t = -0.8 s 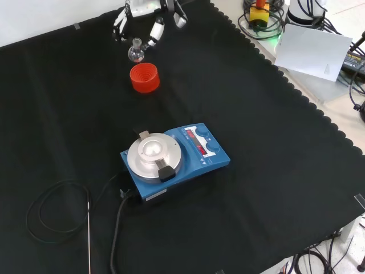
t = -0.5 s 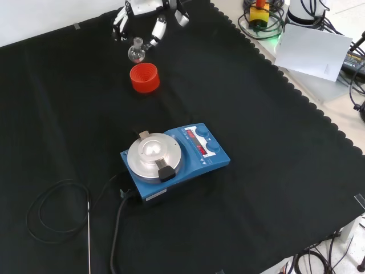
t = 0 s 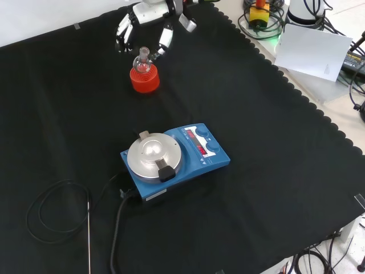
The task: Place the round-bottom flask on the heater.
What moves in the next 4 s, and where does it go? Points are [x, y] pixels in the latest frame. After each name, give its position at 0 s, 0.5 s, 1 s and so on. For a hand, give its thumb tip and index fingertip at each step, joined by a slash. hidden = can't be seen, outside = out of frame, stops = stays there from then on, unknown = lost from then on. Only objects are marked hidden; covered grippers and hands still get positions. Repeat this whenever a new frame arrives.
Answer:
clear glass round-bottom flask: [143, 61] [140, 81] [140, 102] [149, 126] [155, 133] [154, 138] [154, 141] [154, 143] [153, 144]
five-fingered robot hand: [150, 59]/[137, 53] [149, 78]/[134, 73] [149, 99]/[134, 94] [159, 122]/[143, 119] [165, 130]/[149, 128] [165, 134]/[149, 132] [164, 136]/[148, 135] [165, 136]/[146, 137] [168, 134]/[142, 138]

